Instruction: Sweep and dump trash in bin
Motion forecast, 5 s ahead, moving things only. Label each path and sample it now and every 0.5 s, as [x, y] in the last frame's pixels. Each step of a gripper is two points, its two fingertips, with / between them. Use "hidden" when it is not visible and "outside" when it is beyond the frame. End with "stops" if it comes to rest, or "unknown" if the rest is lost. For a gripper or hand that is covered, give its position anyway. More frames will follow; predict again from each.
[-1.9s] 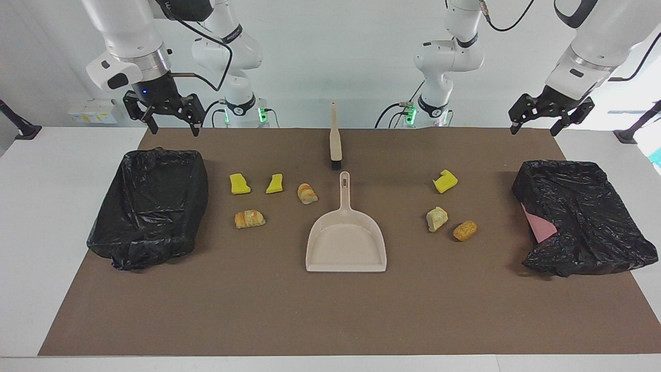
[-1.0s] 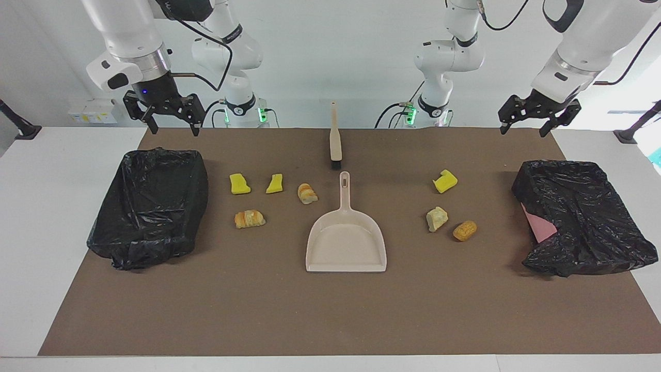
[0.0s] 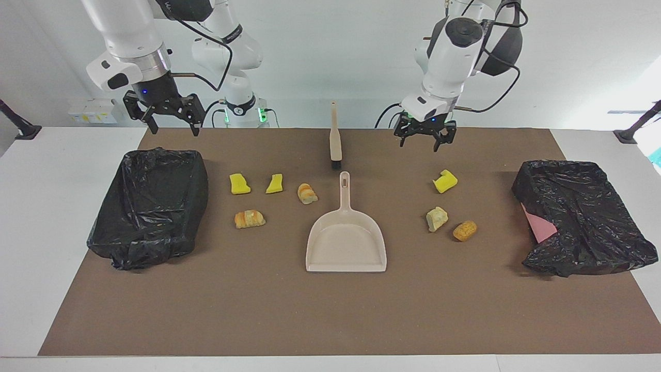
beige dustpan: [346, 231] [346, 231] [346, 231] [346, 231] [346, 231] [346, 231] [346, 231] [348, 232] [356, 234] [366, 233] [358, 232]
beige hand brush: [336, 139] [336, 139] [336, 139] [336, 139] hidden hidden hidden [384, 155] [412, 167] [438, 166] [462, 156]
robot's left gripper: [404, 145]/[435, 150] [357, 145]/[385, 148] [330, 131]/[354, 134] [321, 122]/[344, 123] [323, 125]/[341, 126] [332, 129]/[339, 129] [348, 134]/[355, 134] [375, 145]/[381, 144] [403, 155]/[410, 154] [426, 149]/[433, 147] [446, 145]/[451, 141]
robot's right gripper: [157, 131]/[195, 134] [157, 132]/[195, 134] [186, 149]/[223, 151] [268, 176]/[301, 178] [309, 186]/[340, 187] [336, 192]/[364, 192] [334, 196]/[362, 196] [340, 198]/[352, 198] [339, 200]/[348, 199] [339, 201]/[348, 198] [318, 210]/[323, 203]

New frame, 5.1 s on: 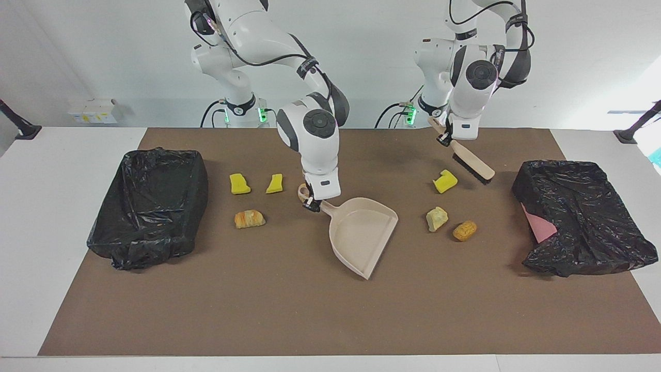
beige dustpan: [356, 231] [348, 221] [347, 216] stops
beige hand brush: [465, 154] [454, 168] [452, 177] [462, 186] [484, 199] [454, 205] [403, 202] [371, 191] [401, 182] [405, 177] [387, 178]
yellow sponge piece: [445, 182] [440, 185] [432, 193] [426, 199] [426, 199] [420, 198] [399, 191] [395, 191] [395, 191] [393, 192] [379, 198]
pale-ended croissant piece: [437, 218] [437, 218] [437, 218] [437, 218] [437, 218] [427, 217] [384, 212] [351, 203] stops
golden bread roll: [465, 230] [465, 230] [465, 230] [465, 230] [462, 231] [442, 232] [389, 233] [353, 228] stops
robot's left gripper: [447, 145]/[452, 141] [437, 158]/[442, 155] [432, 169]/[438, 167] [447, 169]/[454, 168] [476, 185]/[484, 184] [445, 190]/[453, 190] [395, 187]/[403, 188] [367, 175]/[374, 177] [394, 166]/[401, 166] [400, 158]/[406, 156] [369, 166]/[375, 165]

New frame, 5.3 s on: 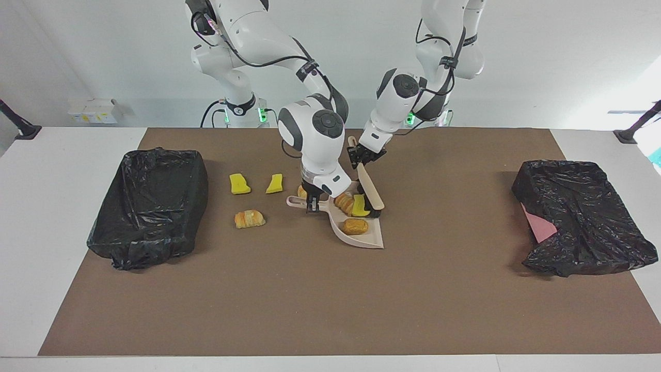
beige dustpan: [347, 214] [347, 214] [339, 216] [302, 210] [234, 193] [167, 176] [129, 167] [117, 171] [120, 174] stops
beige hand brush: [367, 182] [384, 188] [390, 183] [379, 168] [370, 159] stops
yellow sponge piece: [360, 206] [365, 206] [359, 208] [327, 202] [263, 184] [197, 165] [159, 160] [153, 169] [164, 179] [178, 183] [178, 183]
pale-ended croissant piece: [345, 204] [345, 204] [337, 206] [304, 199] [239, 183] [175, 166] [140, 159] [135, 163] [148, 169] [166, 172] [166, 172]
golden bread roll: [354, 226] [354, 226] [346, 229] [311, 224] [244, 207] [177, 189] [139, 180] [133, 186] [151, 196] [175, 204] [175, 204]
robot's left gripper: [354, 168]/[361, 168] [369, 175]/[375, 174] [384, 170]/[390, 169] [365, 152]/[372, 151] [358, 144]/[364, 144] [358, 153]/[376, 150] [375, 185]/[399, 179] [414, 202]/[441, 197] [467, 189]/[497, 189] [509, 166]/[544, 168] [513, 152]/[547, 153]
robot's right gripper: [310, 213]/[309, 205] [310, 213]/[309, 205] [304, 215]/[304, 207] [260, 214]/[261, 205] [190, 194]/[193, 185] [114, 178]/[117, 169] [71, 163]/[75, 155] [65, 159]/[69, 151] [73, 158]/[78, 150] [78, 155]/[81, 146] [77, 152]/[79, 143]

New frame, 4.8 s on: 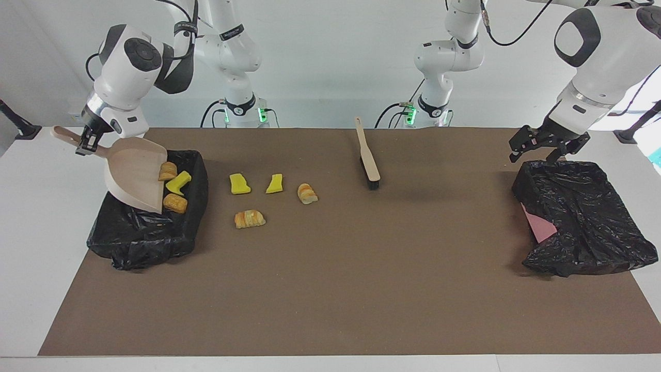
beige dustpan: [125, 170] [119, 169] [112, 169] [117, 175] [142, 188] [189, 204] [247, 219] [305, 233] [349, 243] [367, 246] [376, 247]
robot's left gripper: [514, 159]/[549, 161] [518, 138]/[554, 139] [514, 135]/[550, 136] [513, 135]/[549, 135] [514, 134]/[549, 136] [516, 135]/[551, 135] [516, 135]/[551, 135] [516, 135]/[551, 135] [515, 135]/[551, 135] [509, 134]/[545, 136] [500, 135]/[536, 137]
robot's right gripper: [80, 153]/[82, 144] [75, 152]/[77, 143] [68, 150]/[69, 141] [62, 152]/[63, 143] [85, 171]/[88, 162] [142, 177]/[149, 169] [219, 189]/[229, 184] [281, 190]/[292, 188] [331, 201]/[341, 200] [353, 206]/[363, 205] [364, 209]/[374, 208]

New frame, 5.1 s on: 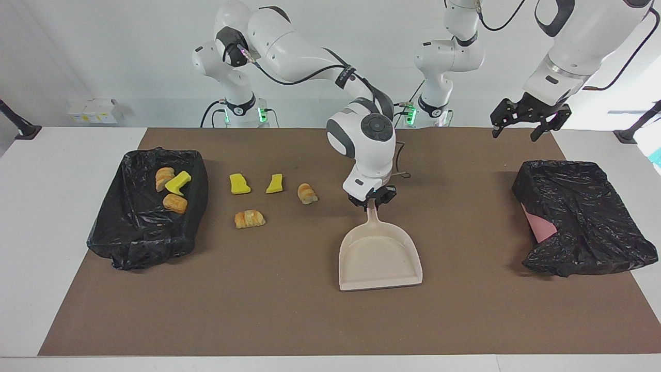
beige dustpan: [379, 247] [378, 248] [378, 248] [378, 248] [378, 248] [378, 248] [378, 248] [374, 248] [381, 246] [395, 241] [402, 228]
beige hand brush: hidden hidden hidden [368, 157] [368, 157] [368, 157] [368, 157] [367, 155] [357, 153] [342, 151] [308, 158]
robot's left gripper: [497, 135]/[533, 138] [485, 148]/[521, 151] [469, 166]/[504, 170] [443, 187]/[477, 190] [400, 205]/[432, 209] [370, 212]/[400, 213] [362, 211]/[387, 212] [364, 210]/[377, 210] [371, 211]/[381, 211] [397, 204]/[408, 206] [427, 183]/[437, 188]
robot's right gripper: [366, 210]/[375, 209] [362, 212]/[377, 211] [357, 195]/[383, 194] [354, 153]/[379, 151] [348, 134]/[371, 130] [346, 129]/[367, 126] [353, 130]/[363, 128] [355, 130]/[361, 129] [350, 120]/[357, 119] [337, 115]/[344, 115] [309, 130]/[317, 132]

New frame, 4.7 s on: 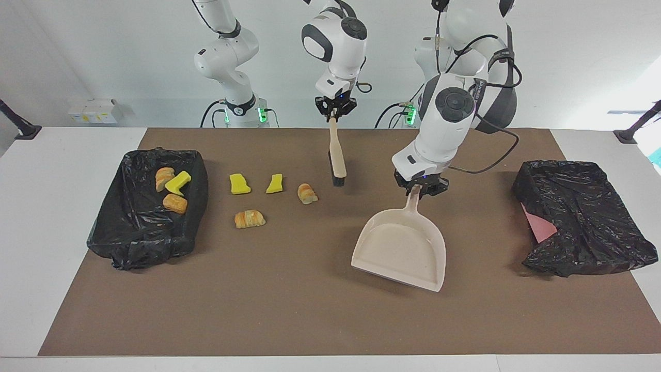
beige dustpan: [401, 240] [402, 220] [404, 201] [381, 186] [364, 185] [355, 185] [349, 184] [345, 184] [345, 190] [346, 199] [352, 206]
beige hand brush: [336, 150] [289, 163] [242, 176] [232, 170] [233, 165] [251, 171] [275, 174] [300, 173] [305, 171] [297, 177] [257, 197]
yellow sponge piece: [240, 184] [240, 184] [240, 184] [240, 184] [239, 181] [257, 185] [280, 190] [305, 186] [318, 189] [330, 196] [338, 204]
yellow sponge piece: [275, 184] [275, 184] [275, 184] [275, 184] [275, 184] [276, 184] [291, 186] [317, 183] [330, 185] [342, 192] [350, 198]
small croissant piece: [307, 193] [307, 193] [307, 193] [307, 193] [307, 193] [307, 193] [308, 193] [320, 198] [328, 205] [338, 216] [348, 224]
robot's left gripper: [410, 194]/[420, 197] [435, 177]/[444, 183] [441, 173]/[447, 181] [416, 163]/[418, 170] [397, 165]/[400, 172] [389, 168]/[391, 175] [383, 169]/[385, 175] [380, 168]/[382, 174] [376, 172]/[378, 178] [379, 182]/[382, 189] [389, 189]/[393, 196]
robot's right gripper: [327, 121]/[334, 122] [291, 137]/[298, 139] [253, 146]/[260, 149] [243, 141]/[250, 145] [240, 133]/[247, 136] [258, 141]/[265, 143] [282, 145]/[288, 147] [304, 142]/[311, 143] [320, 138]/[327, 138] [300, 143]/[308, 144] [257, 163]/[265, 164]

